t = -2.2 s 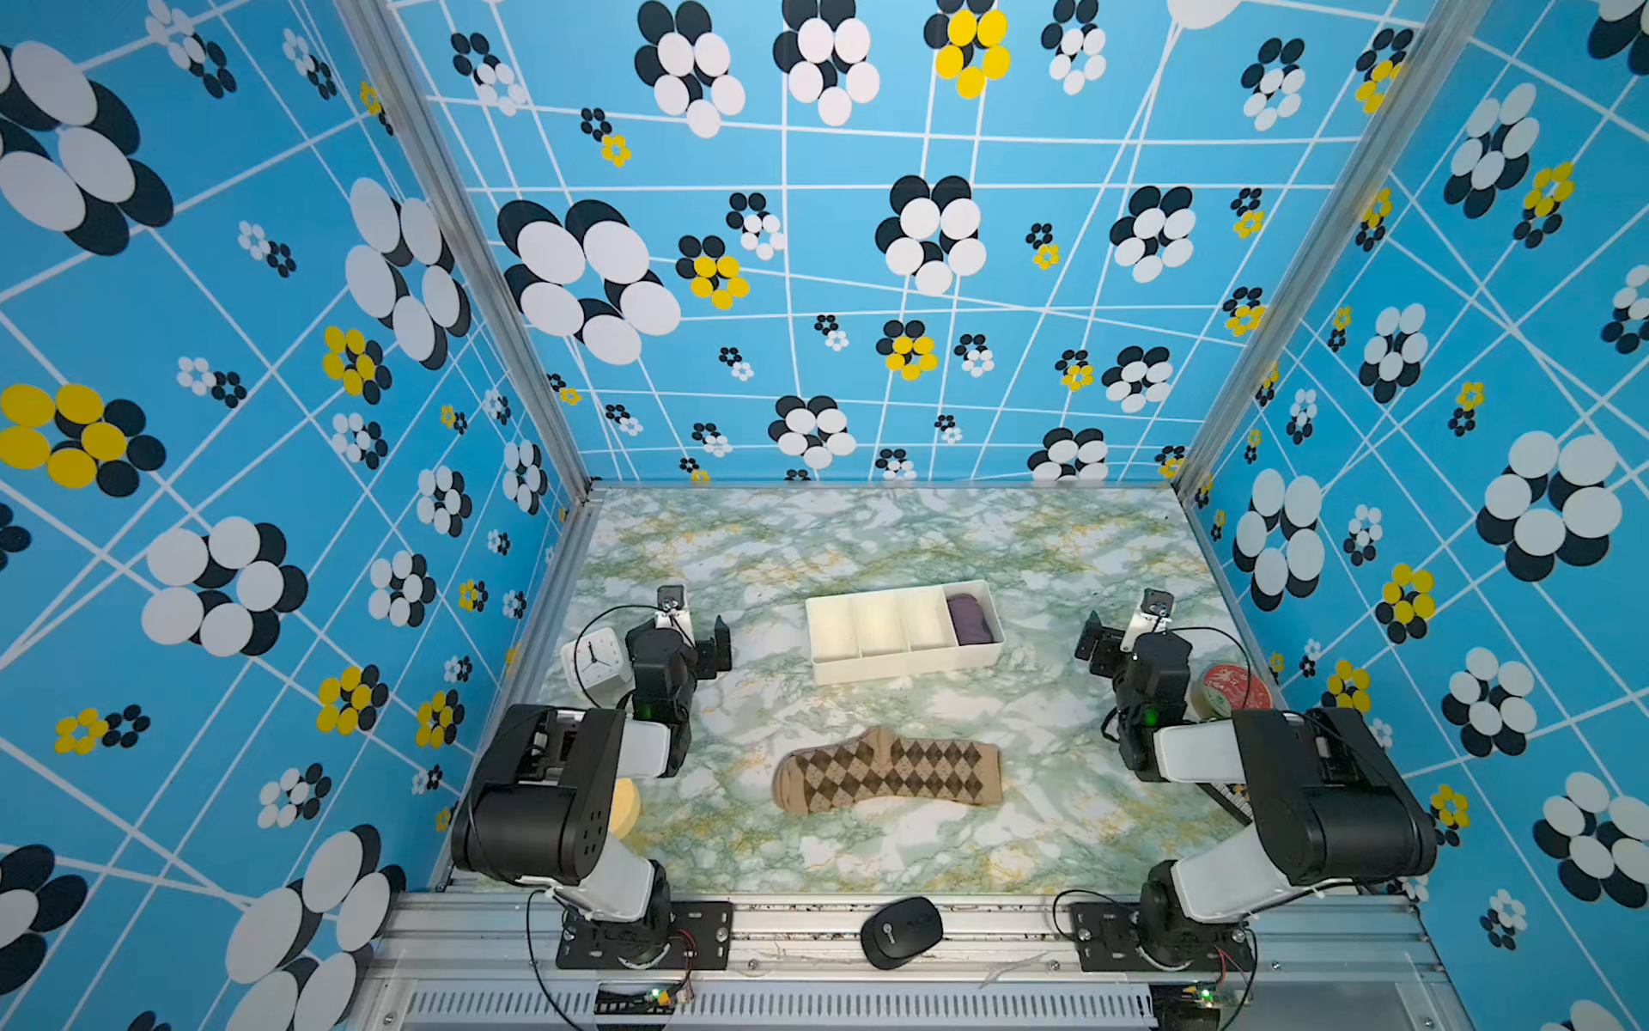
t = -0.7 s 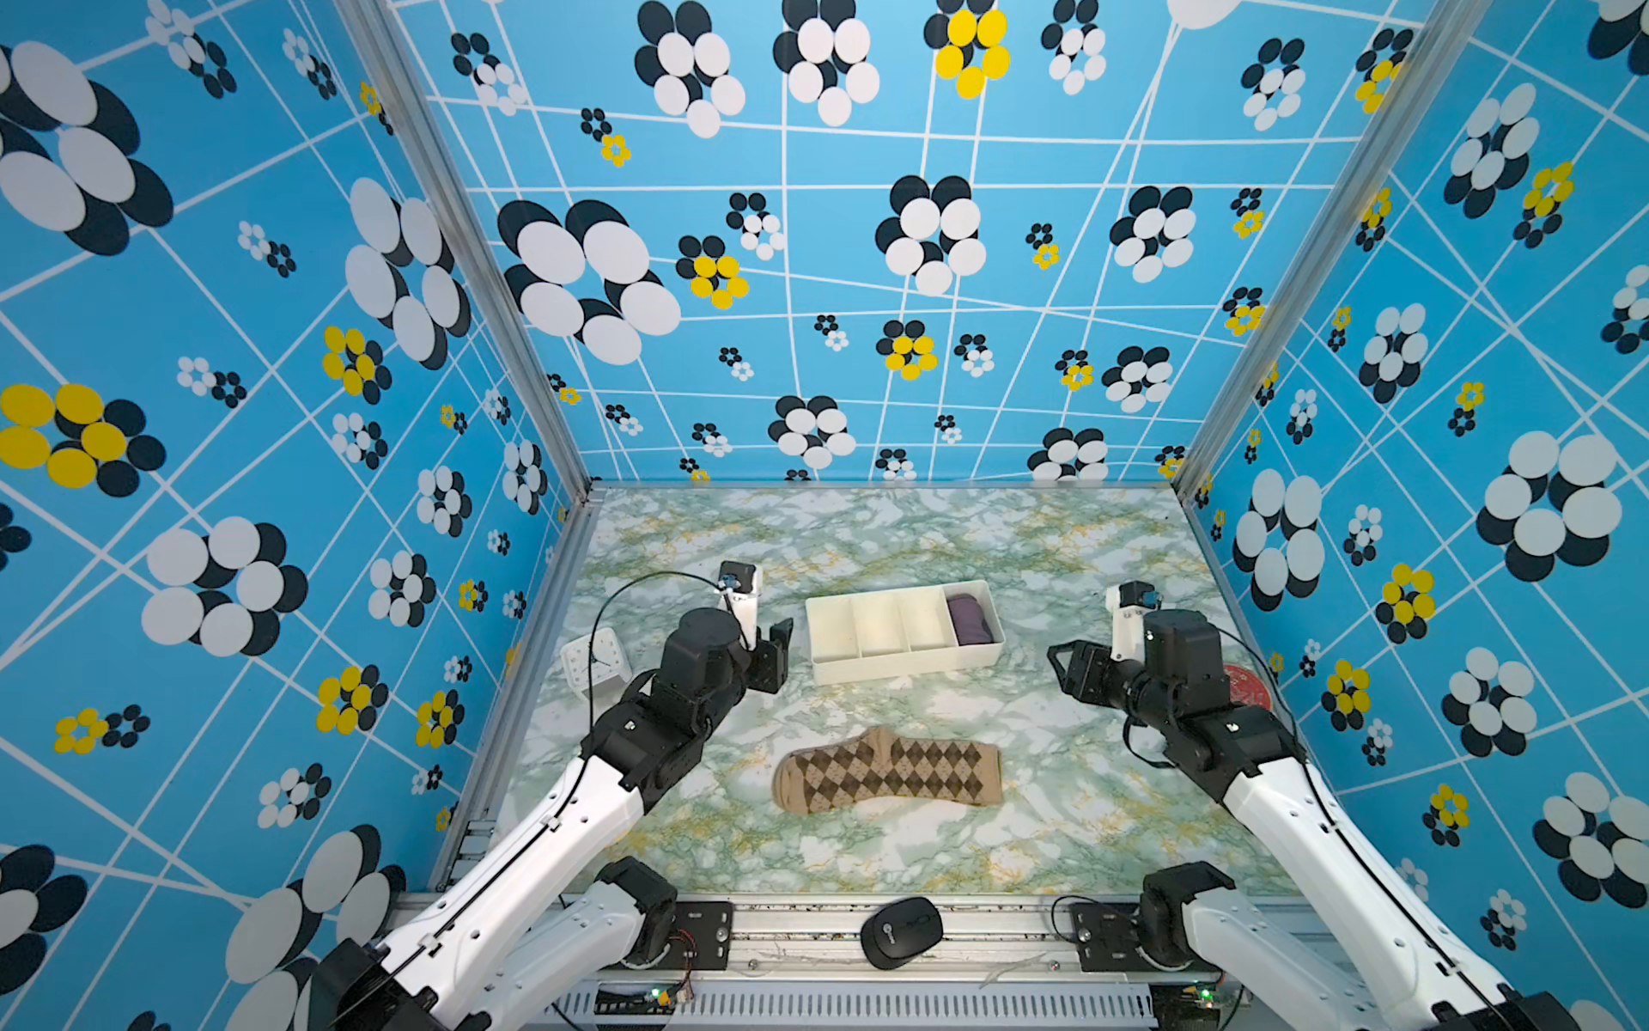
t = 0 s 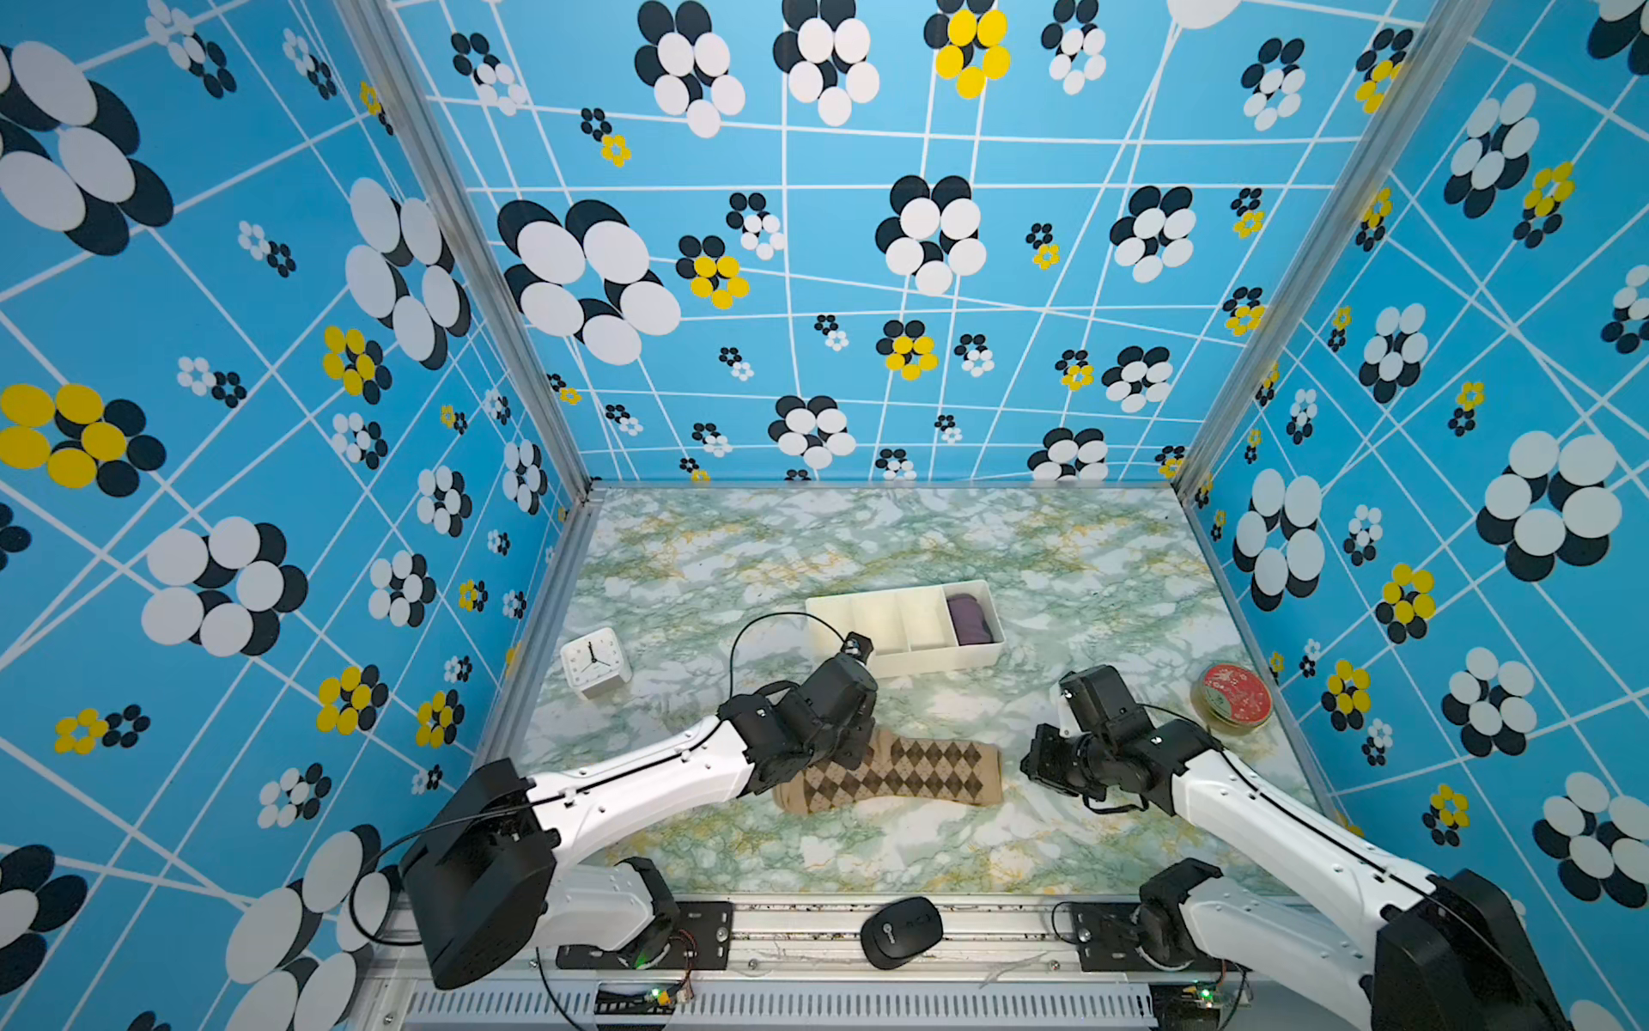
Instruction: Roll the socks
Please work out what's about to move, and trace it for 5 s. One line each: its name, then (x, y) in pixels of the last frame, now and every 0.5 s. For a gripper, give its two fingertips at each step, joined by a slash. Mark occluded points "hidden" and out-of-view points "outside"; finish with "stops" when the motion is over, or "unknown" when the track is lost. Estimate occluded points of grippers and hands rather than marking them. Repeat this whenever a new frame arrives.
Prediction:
robot's left gripper: (845, 713)/(864, 722) (913, 722)/(931, 730) (942, 752)/(955, 759) (947, 765)/(955, 769) (942, 766)/(950, 770) (939, 761)/(946, 764) (939, 760)/(946, 763) (939, 759)/(946, 762) (956, 763)/(962, 766) stops
robot's right gripper: (1023, 766)/(1028, 768) (1015, 775)/(1019, 777) (1008, 772)/(1011, 773) (998, 766)/(1002, 767) (987, 762)/(990, 763) (974, 761)/(976, 762) (960, 752)/(963, 753) (954, 751)/(956, 752) (947, 746)/(948, 746) stops

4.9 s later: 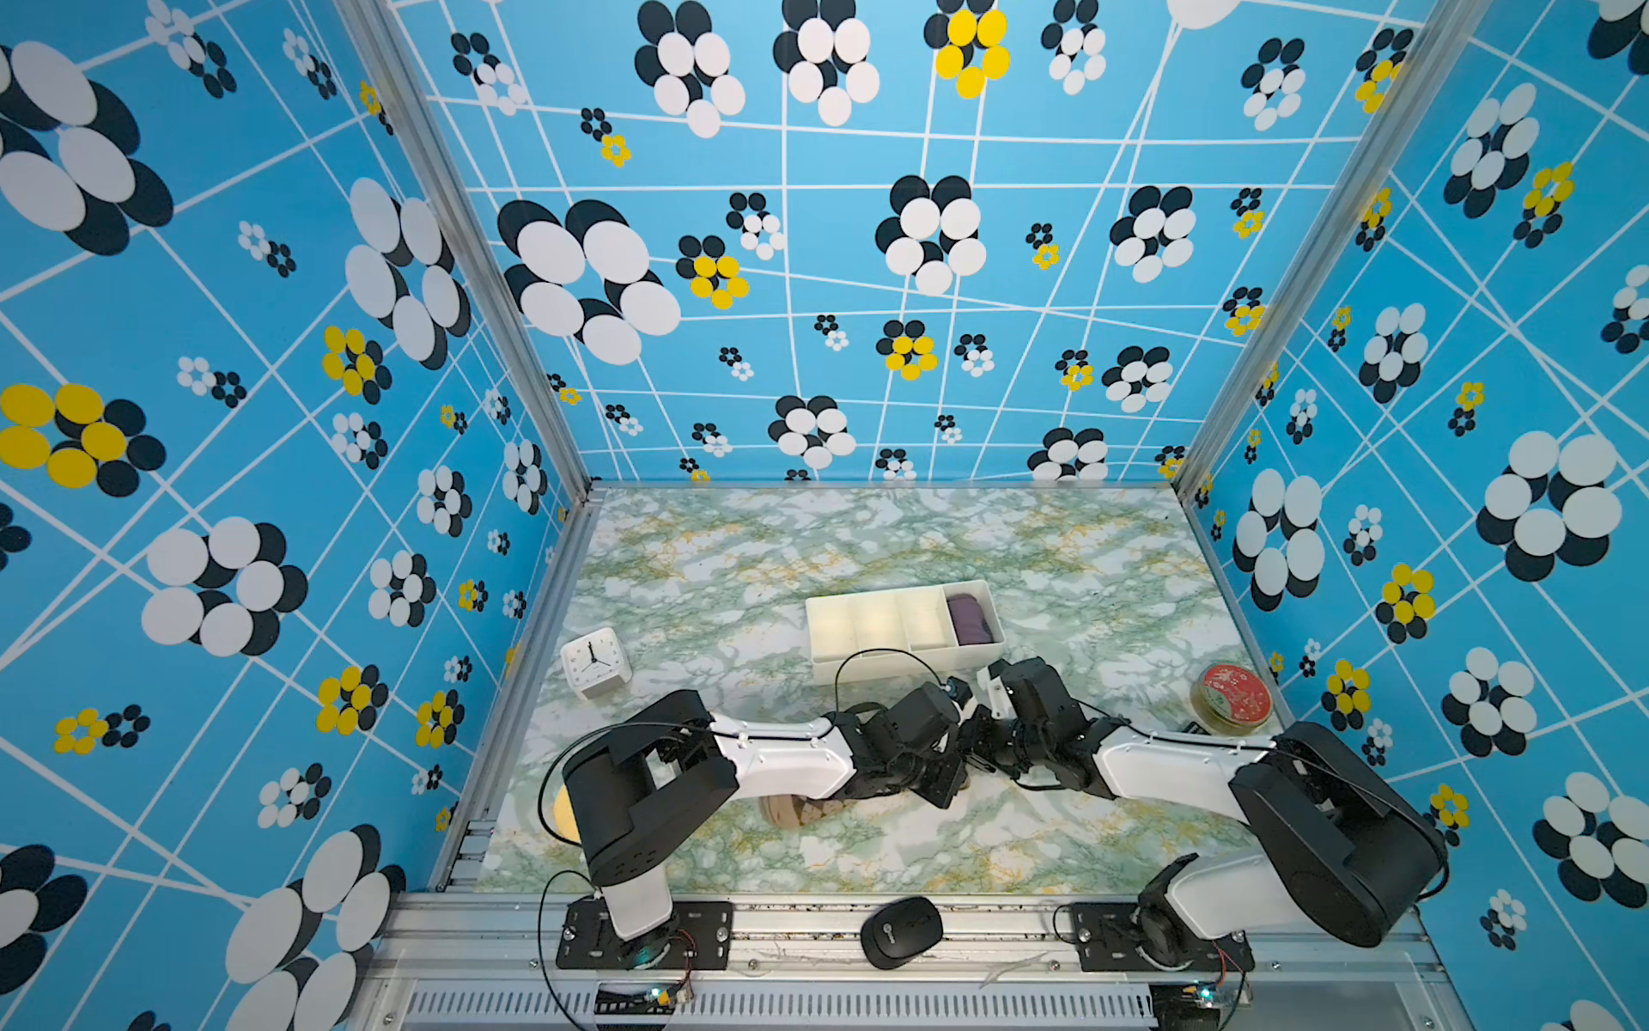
robot's left gripper: (959, 774)/(966, 778) (947, 772)/(953, 775) (949, 771)/(956, 774) (942, 761)/(949, 764) (940, 754)/(946, 756) (942, 755)/(948, 757) (950, 751)/(950, 751) stops
robot's right gripper: (942, 744)/(942, 744) (940, 742)/(941, 742) (942, 741)/(943, 742) (945, 747)/(948, 749) (953, 751)/(954, 751) (954, 752)/(954, 752) (952, 751)/(953, 752) (953, 749)/(953, 750) (974, 739)/(978, 741) (977, 757)/(982, 760) (973, 762)/(980, 766)

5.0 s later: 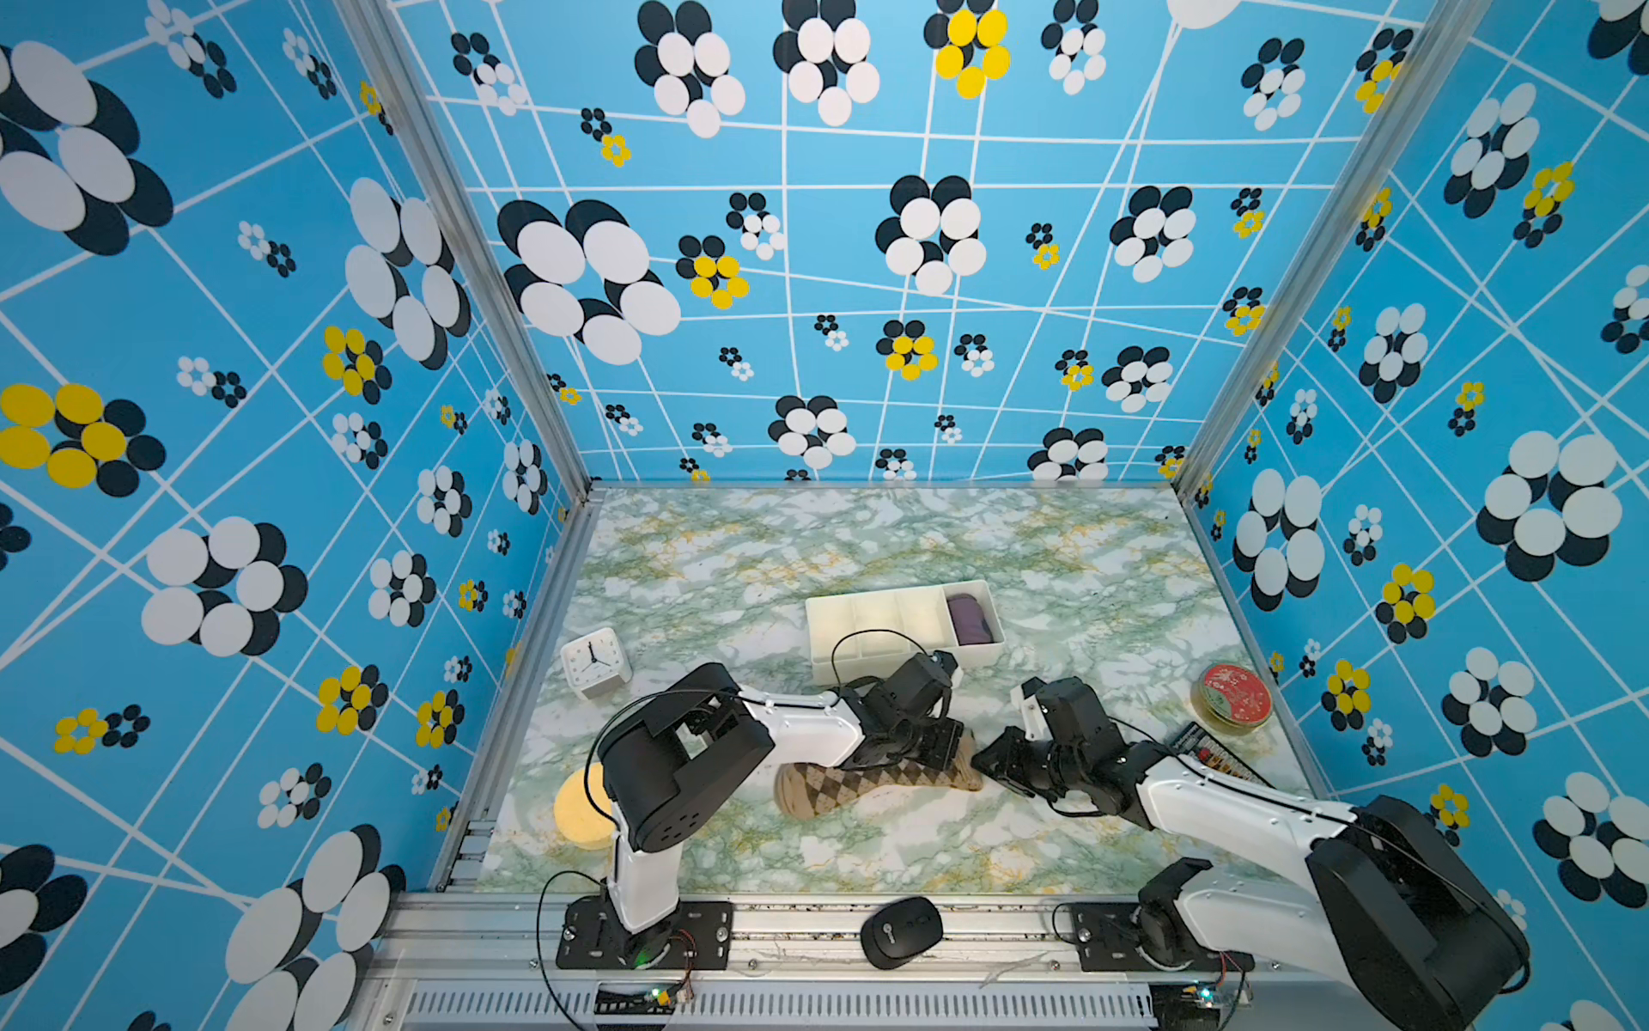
brown argyle socks: (879, 768) (879, 768) (883, 768) (894, 766) (907, 764) stops
robot's left gripper: (956, 746)/(956, 746) (957, 746)/(957, 746) (957, 746)/(957, 746) (954, 741)/(954, 741) (912, 763)/(912, 763) stops
robot's right gripper: (973, 762)/(980, 766) (965, 758)/(975, 764) (970, 761)/(972, 762) (991, 761)/(993, 762) (1002, 753)/(1004, 753) (1019, 749)/(1022, 749) (1012, 744)/(1014, 744) (1006, 746)/(1009, 745) (1001, 748)/(1012, 747) stops

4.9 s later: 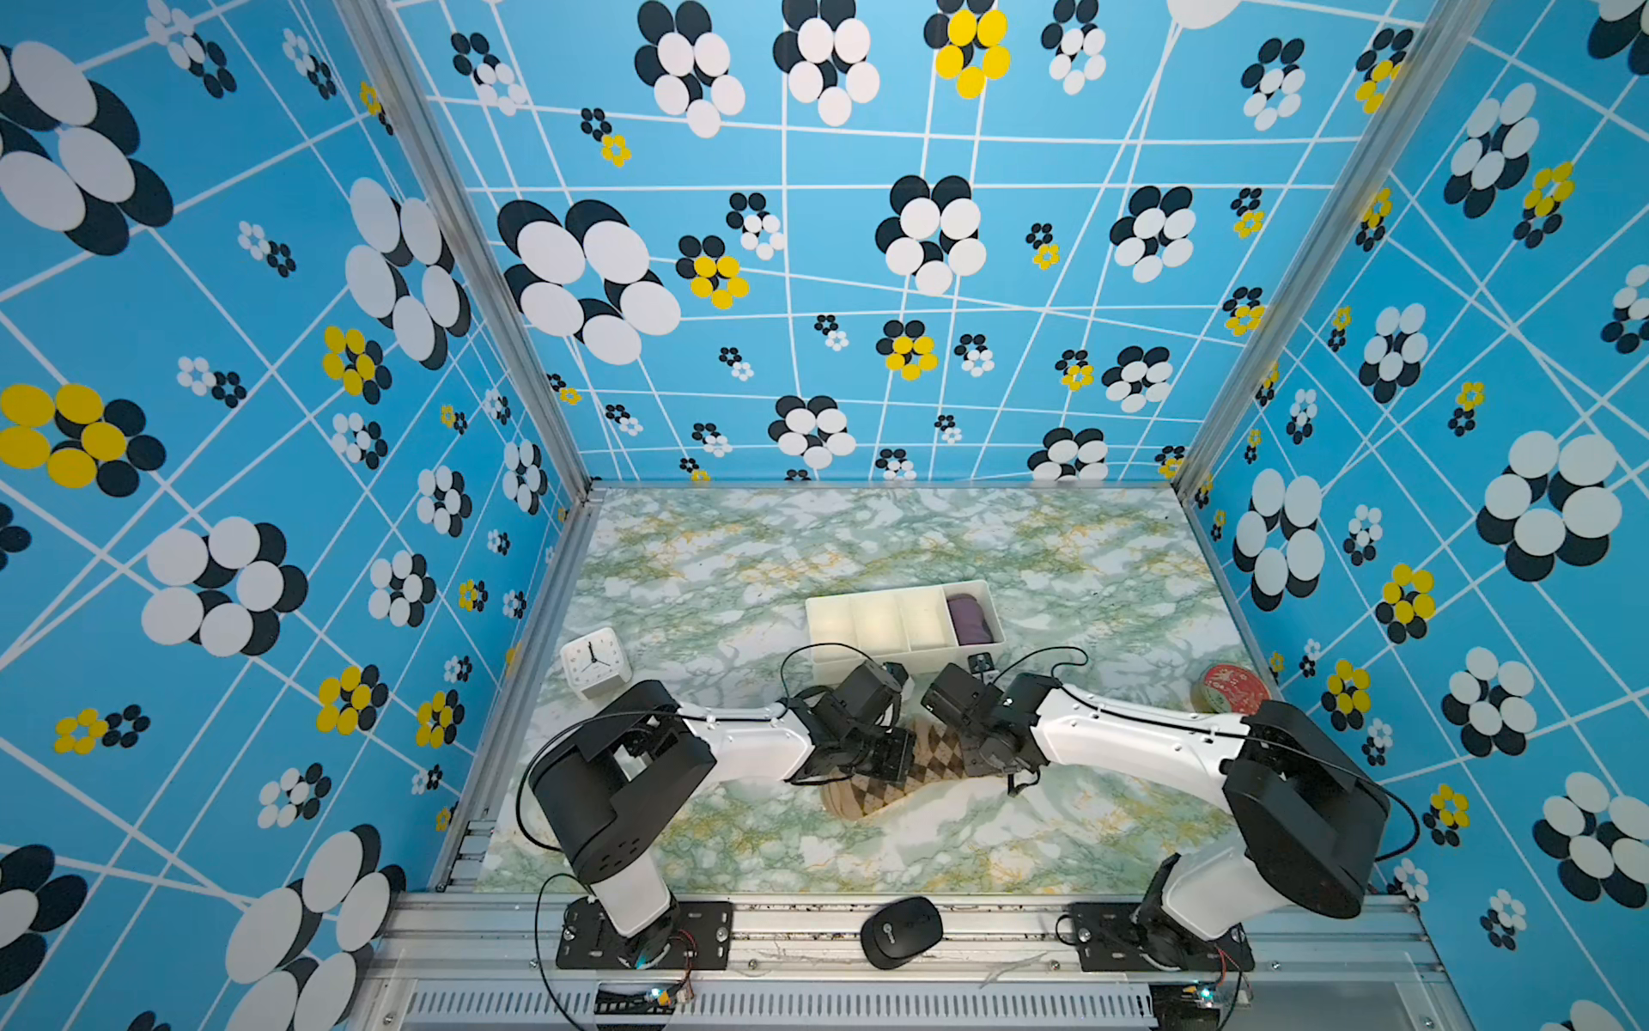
robot's left gripper: (912, 761)/(912, 761) (911, 761)/(911, 761) (912, 760)/(912, 760) (943, 729)/(943, 729) (975, 714)/(975, 714) (983, 727)/(983, 727) (982, 735)/(982, 735) stops

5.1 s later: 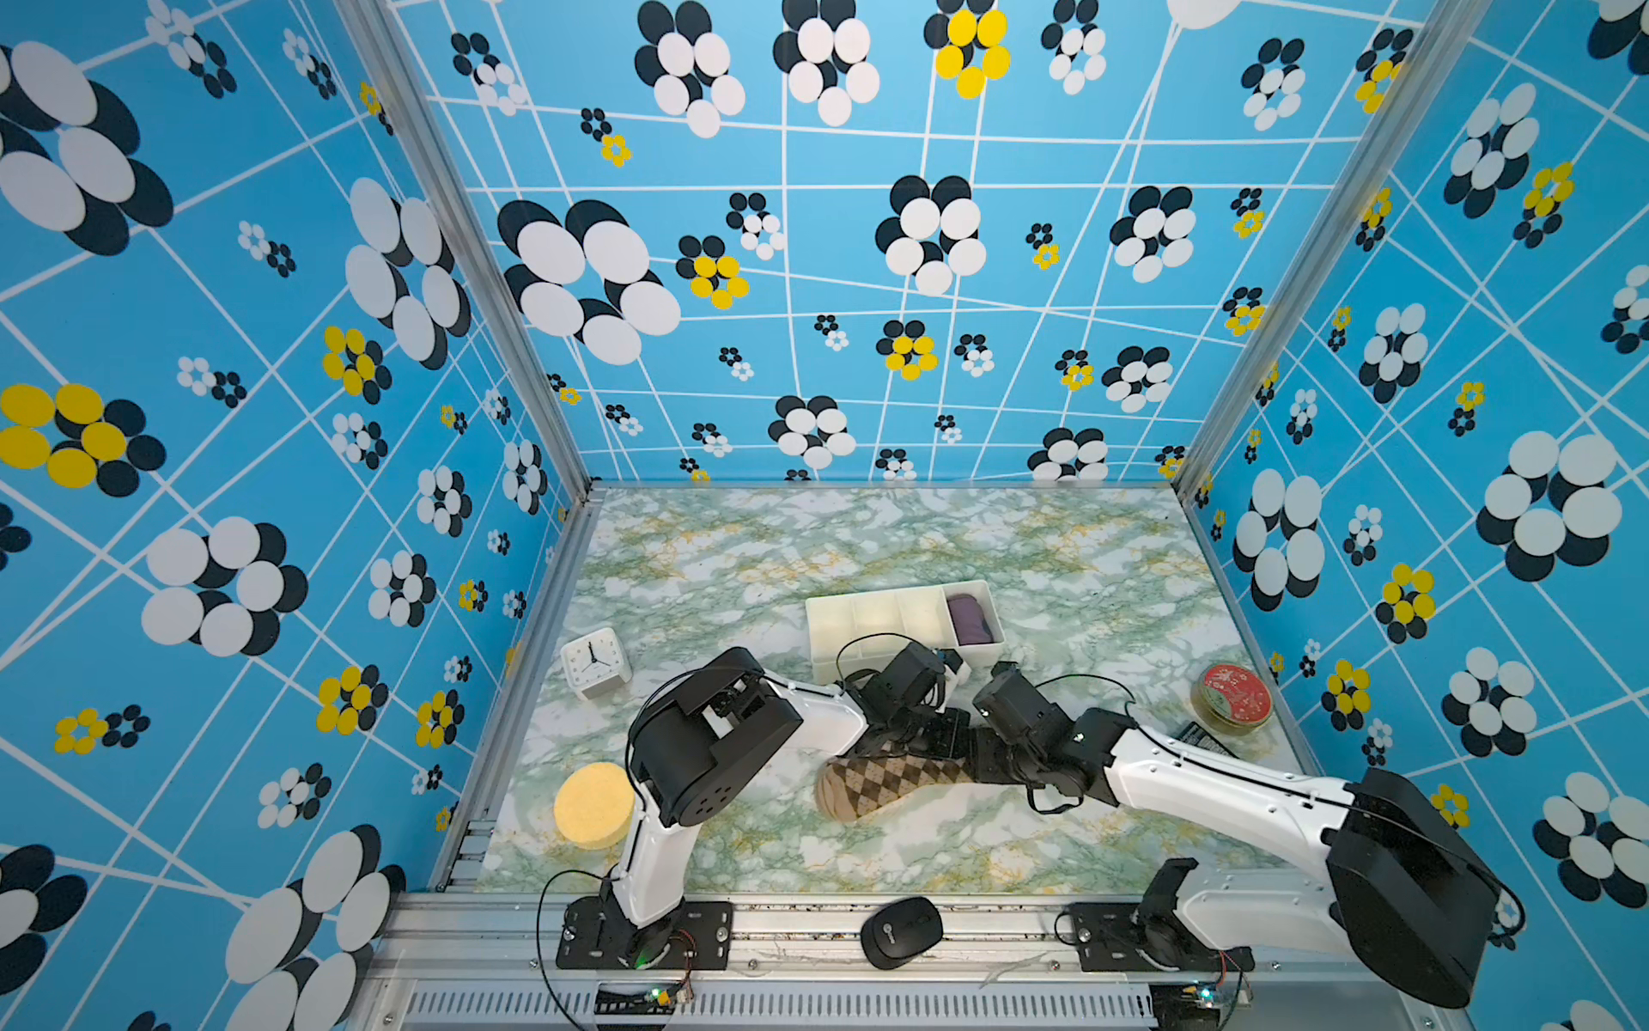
robot's left gripper: (979, 749)/(979, 749) (980, 756)/(980, 756) (977, 758)/(977, 758) (976, 748)/(976, 748) (962, 757)/(962, 757) (944, 762)/(944, 762) (941, 760)/(941, 760) (941, 759)/(941, 759) (941, 756)/(941, 756) (940, 756)/(940, 756) (916, 747)/(916, 747)
robot's right gripper: (968, 754)/(1000, 754) (991, 727)/(1014, 729) (1005, 738)/(1041, 743) (1003, 752)/(1039, 757) (1014, 757)/(1039, 761) (1016, 757)/(1027, 759) (1021, 759)/(1022, 759) (1016, 744)/(1016, 744) (993, 744)/(994, 745) (971, 743)/(972, 743) (959, 740)/(960, 740)

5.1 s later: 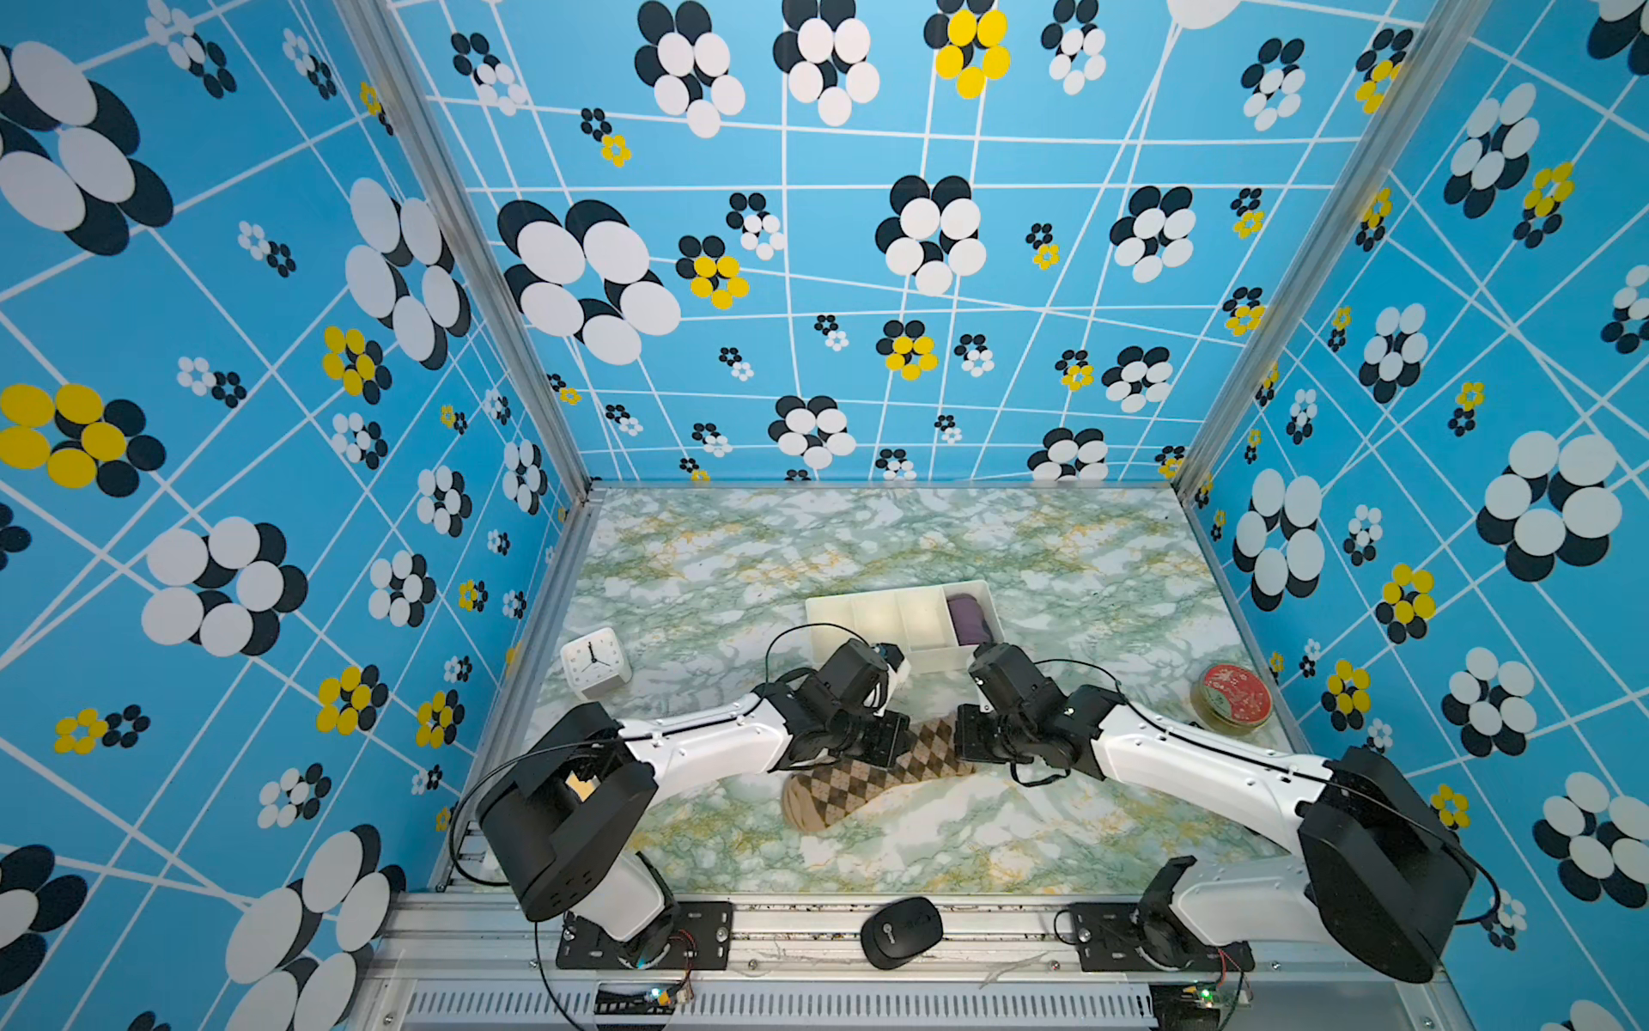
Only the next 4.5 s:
robot's left gripper: (909, 745)/(909, 745) (880, 765)/(880, 765) (882, 764)/(882, 764) (883, 763)/(883, 763) (882, 762)/(882, 762) (895, 747)/(895, 747) (906, 733)/(906, 733) (919, 735)/(919, 735) stops
robot's right gripper: (956, 738)/(957, 738) (948, 738)/(949, 738) (934, 745)/(937, 745) (906, 742)/(925, 742) (899, 739)/(916, 742) (904, 733)/(922, 737) (940, 733)/(941, 733) (943, 754)/(944, 755) (937, 765)/(938, 765) (943, 745)/(955, 748)

